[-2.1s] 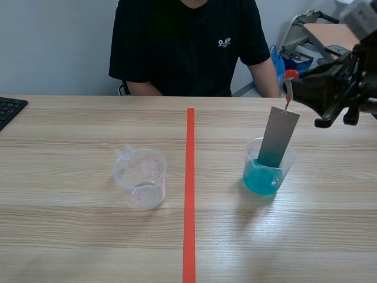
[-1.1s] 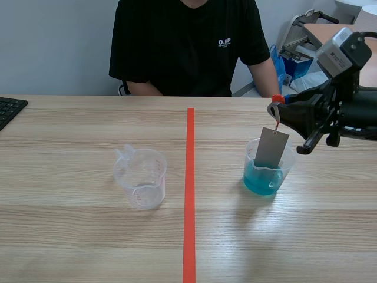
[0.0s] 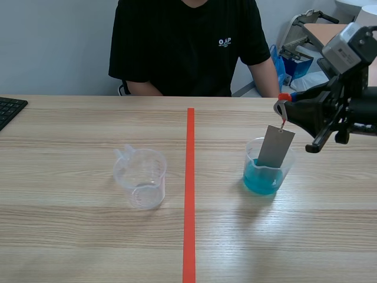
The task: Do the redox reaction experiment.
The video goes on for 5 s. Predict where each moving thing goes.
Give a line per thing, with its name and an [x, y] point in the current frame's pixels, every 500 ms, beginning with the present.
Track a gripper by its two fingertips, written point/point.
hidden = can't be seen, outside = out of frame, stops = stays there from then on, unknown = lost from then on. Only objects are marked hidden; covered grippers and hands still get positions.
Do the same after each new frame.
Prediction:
metal plate with red clip: [275, 144] [281, 114] [286, 97] [289, 89] [292, 83] stops
robot's left gripper: outside outside outside outside [18, 162]/[18, 162] [121, 99]/[121, 99] [194, 114]/[194, 114] [255, 104]/[255, 104] stops
robot's right gripper: [278, 104]/[278, 103] [285, 56]/[286, 55] [306, 6]/[306, 4] [308, 2]/[309, 1] [308, 3]/[309, 2] stops

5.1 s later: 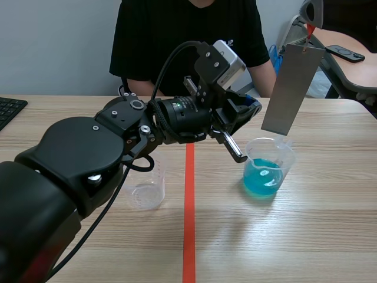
metal plate with red clip: [293, 84] [293, 84] [293, 84] [293, 84] [293, 83] [279, 79] [238, 78] [184, 91] [129, 105] [132, 126] [141, 143]
robot's left gripper: [257, 105]/[257, 105] [192, 103]/[192, 103] [74, 131]/[74, 131] outside outside outside stops
robot's right gripper: [308, 6]/[308, 4] [308, 6]/[308, 5] [308, 6]/[308, 5] [308, 6]/[308, 5] [308, 6]/[308, 5] outside outside [130, 25]/[131, 23] [99, 34]/[100, 33] [107, 63]/[108, 62] [120, 98]/[121, 97]

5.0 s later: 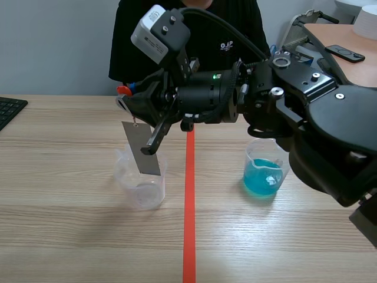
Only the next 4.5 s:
metal plate with red clip: [141, 143] [138, 161] [135, 179] [134, 186] stops
robot's right gripper: [120, 98]/[121, 97] [130, 110]/[133, 105] [86, 160]/[114, 109] [87, 154]/[123, 111] [186, 139]/[219, 89] [255, 144]/[289, 87] [316, 149]/[354, 90] [318, 153]/[357, 93] [317, 178]/[358, 117] [311, 189]/[353, 128]

